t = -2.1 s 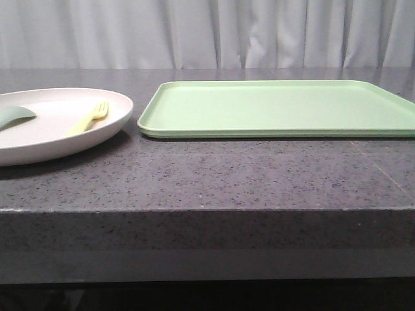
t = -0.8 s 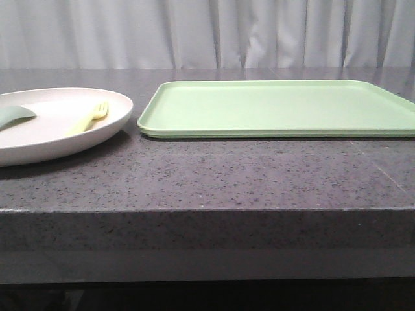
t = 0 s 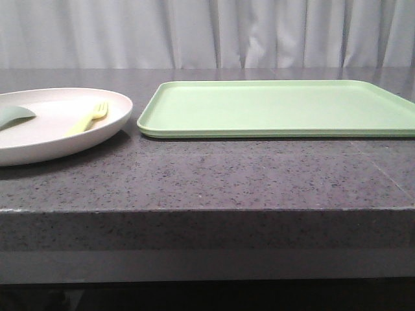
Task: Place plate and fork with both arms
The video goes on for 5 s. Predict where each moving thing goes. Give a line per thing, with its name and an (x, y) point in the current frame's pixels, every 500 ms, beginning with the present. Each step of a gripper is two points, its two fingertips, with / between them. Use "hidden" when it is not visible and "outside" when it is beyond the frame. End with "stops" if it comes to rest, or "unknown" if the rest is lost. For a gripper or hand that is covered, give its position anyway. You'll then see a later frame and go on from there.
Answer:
pale pink plate: (35, 126) (35, 126) (35, 126) (35, 126) (35, 126) (35, 126) (34, 121) (33, 117) (38, 103) (101, 54) (211, 57)
yellow plastic fork: (87, 121) (87, 121) (87, 121) (87, 121) (87, 121) (86, 120) (84, 120) (81, 120) (85, 107) (152, 51) (257, 55)
grey-green spoon: (4, 120) (4, 120) (4, 120) (4, 120) (4, 120) (4, 119) (3, 112) (2, 106) (7, 92) (67, 52) (174, 54)
robot's left gripper: outside outside outside outside outside outside outside outside outside outside (142, 47)/(143, 45)

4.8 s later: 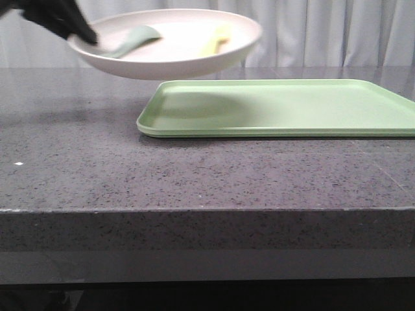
pale pink plate: (165, 44) (280, 75) (283, 88) (284, 97) stops
yellow plastic fork: (215, 41) (318, 76) (319, 90) (318, 98) stops
grey-green spoon: (132, 42) (237, 72) (243, 86) (246, 95) stops
robot's left gripper: (84, 39)/(85, 37) (197, 65)/(198, 64) (206, 86)/(207, 86) (201, 87)/(213, 80) (194, 44)/(210, 37) outside outside outside outside stops
robot's right gripper: outside outside outside outside outside outside outside outside outside (337, 25)/(383, 30) (299, 88)/(339, 92)

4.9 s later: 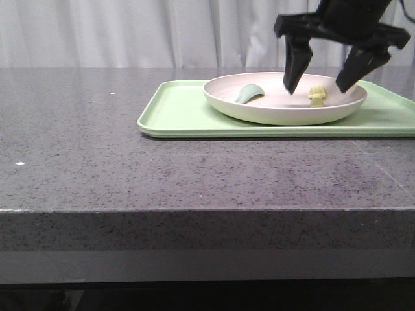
yellow plastic fork: (318, 99) (318, 99) (305, 99) (307, 98) (324, 65) (348, 51) (382, 95) (381, 110) stops
robot's right gripper: (301, 78)/(342, 82) (297, 95)/(337, 99) (308, 96)/(319, 98) (308, 95)/(319, 97) (311, 90)/(317, 90) (360, 40)/(367, 41) (383, 92)/(390, 92) (375, 97)/(395, 97) (409, 19)/(409, 19) outside outside

